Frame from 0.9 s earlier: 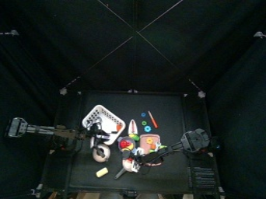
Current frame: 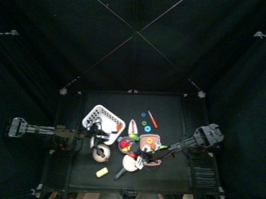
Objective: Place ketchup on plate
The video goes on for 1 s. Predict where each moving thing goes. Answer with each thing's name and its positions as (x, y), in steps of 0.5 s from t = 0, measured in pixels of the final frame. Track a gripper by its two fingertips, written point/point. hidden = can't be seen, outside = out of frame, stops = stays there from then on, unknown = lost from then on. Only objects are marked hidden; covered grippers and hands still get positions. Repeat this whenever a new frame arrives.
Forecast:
red ketchup bottle: (133, 156) (141, 145) (146, 147)
right gripper: (133, 158)/(135, 154) (141, 148)/(143, 144) (146, 150)/(148, 146)

